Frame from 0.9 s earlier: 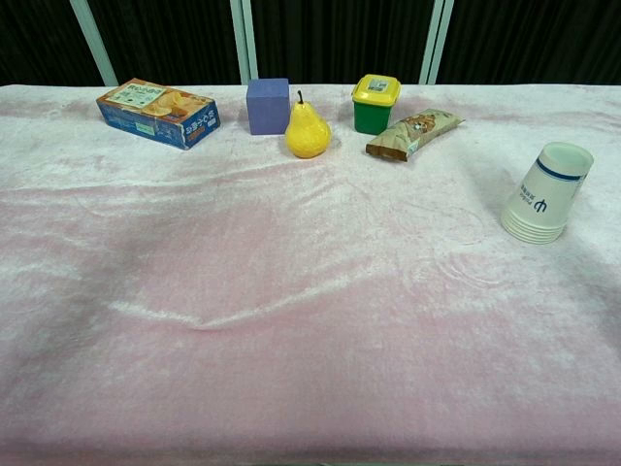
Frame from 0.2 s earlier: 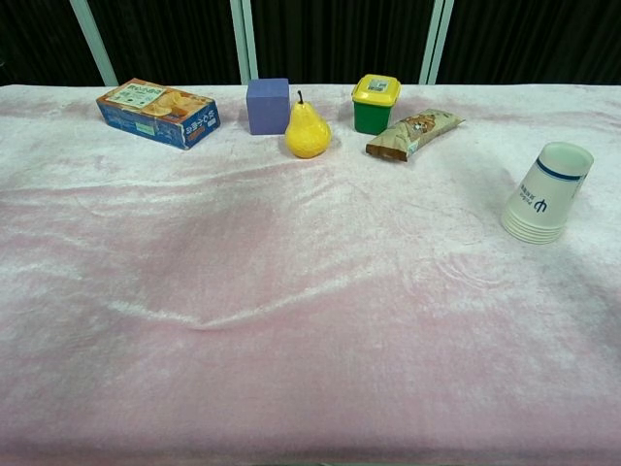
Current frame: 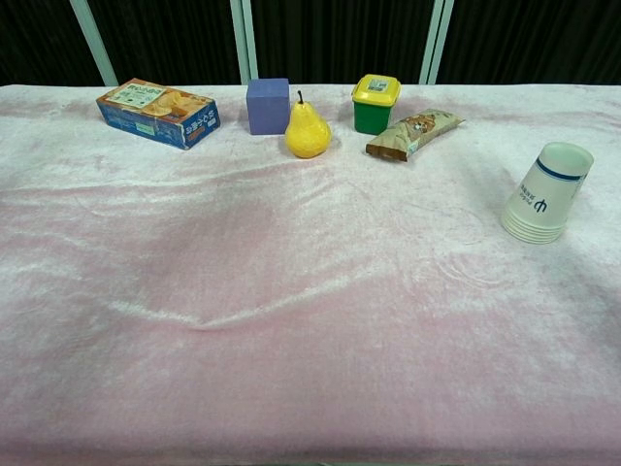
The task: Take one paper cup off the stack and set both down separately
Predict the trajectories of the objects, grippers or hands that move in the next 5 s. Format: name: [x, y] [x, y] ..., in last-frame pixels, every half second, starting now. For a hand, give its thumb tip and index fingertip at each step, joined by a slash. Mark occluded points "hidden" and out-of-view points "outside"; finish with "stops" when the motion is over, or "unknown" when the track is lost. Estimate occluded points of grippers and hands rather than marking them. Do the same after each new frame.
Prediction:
stack of white paper cups: [547, 192] [547, 192] [547, 192] [548, 190] [544, 173] [512, 96] [441, 18] [383, 9] [360, 22] [359, 27] [360, 31]
single white paper cup: [543, 200] [543, 200] [543, 200] [544, 198] [539, 181] [502, 104] [426, 23] [366, 13] [344, 25] [343, 30] [344, 34]
left robot hand: outside outside outside outside outside [70, 39]/[63, 0] [143, 8]/[145, 0] [211, 0]/[219, 0] [251, 0]/[259, 0] [269, 0]/[272, 0] [286, 0]/[280, 0]
right robot hand: outside [619, 141]/[594, 78] [568, 192]/[524, 126] [552, 199]/[520, 159] [545, 181]/[521, 150] [523, 91]/[508, 57] [451, 14]/[446, 7] [401, 0]/[391, 30] [384, 0]/[369, 54] [383, 0]/[367, 60] [384, 0]/[367, 64]

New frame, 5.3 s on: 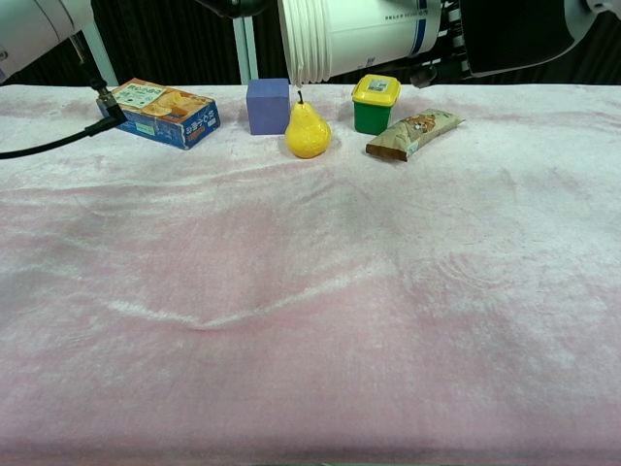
stack of white paper cups: [359, 33] [360, 34] [363, 31] [387, 29] [435, 42] [497, 106] [505, 186] [481, 208] stops
single white paper cup: [344, 36] [346, 37] [346, 34] [309, 30] [222, 43] [107, 96] [44, 159] [49, 179] [62, 183] [87, 181] [95, 180]
left robot hand: [298, 0]/[284, 0] [311, 2]/[294, 0] [312, 0]/[295, 0] [277, 4]/[264, 0] [193, 22]/[194, 0] [87, 69]/[97, 45] [44, 123]/[56, 124] [62, 145]/[71, 148] [75, 153]/[82, 154] [76, 154]/[99, 129] [73, 148]/[113, 90]
right robot hand: [384, 0]/[365, 68] [387, 0]/[369, 70] [390, 0]/[372, 67] [407, 0]/[389, 66] [451, 18]/[434, 56] [505, 102]/[484, 84] [507, 203]/[482, 167] [484, 226]/[458, 191] [489, 231]/[453, 188] [501, 226]/[451, 160] [508, 212]/[457, 131]

